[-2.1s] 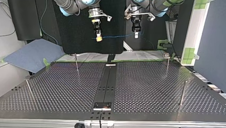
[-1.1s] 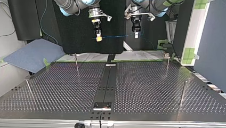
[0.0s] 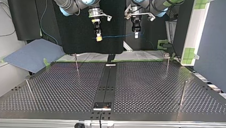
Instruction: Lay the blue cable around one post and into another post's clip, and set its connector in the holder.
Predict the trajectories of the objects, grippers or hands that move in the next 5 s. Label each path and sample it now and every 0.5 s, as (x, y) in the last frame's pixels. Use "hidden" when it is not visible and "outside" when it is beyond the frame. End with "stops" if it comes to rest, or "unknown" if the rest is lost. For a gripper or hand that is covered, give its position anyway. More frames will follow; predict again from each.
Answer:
blue cable: (126, 36) (126, 36) (127, 33) (128, 32) (129, 35) (128, 36) (128, 36) (128, 37) (129, 40) (128, 42) (128, 44)
robot's left gripper: (136, 37) (136, 37) (140, 35) (140, 35) (137, 38) (137, 39) (138, 39) (139, 40) (140, 42) (140, 45) (143, 47)
robot's right gripper: (99, 38) (99, 39) (100, 35) (101, 34) (105, 37) (102, 37) (102, 37) (102, 39) (101, 43) (100, 45) (99, 46)

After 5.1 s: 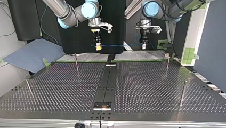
blue cable: (129, 45) (131, 49) (136, 53) (140, 56) (144, 58) (151, 60) (160, 66) (165, 73) (165, 78) (164, 81) (164, 82)
robot's left gripper: (143, 49) (149, 52) (153, 55) (160, 61) (167, 61) (178, 64) (205, 70) (216, 81) (213, 89) (205, 92) (205, 94)
robot's right gripper: (99, 47) (99, 52) (100, 58) (101, 62) (102, 65) (106, 68) (109, 73) (112, 77) (117, 79) (119, 81) (120, 82)

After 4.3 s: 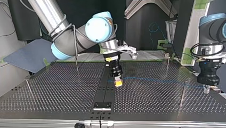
blue cable: (165, 80) (164, 81) (164, 83) (163, 84) (162, 85) (161, 86) (160, 86) (158, 86) (155, 87) (154, 87) (151, 83)
robot's left gripper: (207, 92) (205, 93) (203, 94) (198, 95) (191, 93) (188, 92) (188, 88) (183, 86) stops
robot's right gripper: (118, 81) (119, 81) (119, 83) (118, 83) (116, 83) (115, 83) (113, 82) (107, 81) (101, 79) (99, 74) (96, 66)

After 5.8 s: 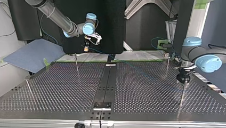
blue cable: (145, 72) (141, 68) (138, 62) (137, 62) (135, 62) (133, 63) (133, 63) (133, 63) (134, 62) stops
robot's left gripper: (182, 85) (182, 85) (182, 85) (181, 84) (181, 84) (177, 83) (177, 83) (181, 81) stops
robot's right gripper: (87, 49) (82, 38) (78, 29) (68, 30) (62, 37) (61, 38) (61, 38) (60, 39) (60, 46) (61, 45) (63, 44)

